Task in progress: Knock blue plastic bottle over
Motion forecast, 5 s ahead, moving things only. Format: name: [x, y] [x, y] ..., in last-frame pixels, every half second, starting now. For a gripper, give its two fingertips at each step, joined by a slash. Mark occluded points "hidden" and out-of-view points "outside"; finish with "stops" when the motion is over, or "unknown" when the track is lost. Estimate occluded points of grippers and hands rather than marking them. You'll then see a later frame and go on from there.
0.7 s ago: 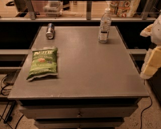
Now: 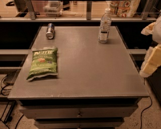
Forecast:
robot gripper: [143, 75]/[142, 33] [139, 67]/[143, 29] [135, 60]/[143, 25] [131, 55]/[143, 22] [123, 52]/[138, 23] [114, 45]/[132, 21] [109, 42]/[128, 20] [106, 40]/[125, 20] [102, 38]/[123, 20] [99, 36]/[119, 21] [97, 34]/[115, 22]

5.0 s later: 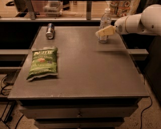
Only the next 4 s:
clear plastic bottle with white cap: [105, 27] [105, 27] [102, 26] [100, 24] [99, 21] [100, 29] [100, 35] [99, 41] [96, 46]
robot gripper: [97, 34]/[115, 22] [97, 30]/[108, 22] [95, 28]/[103, 22] [94, 27]/[100, 20] [94, 27]/[99, 19] [96, 35]/[99, 26] [96, 41]/[98, 32] [96, 47]/[98, 34] [96, 54]/[99, 29]

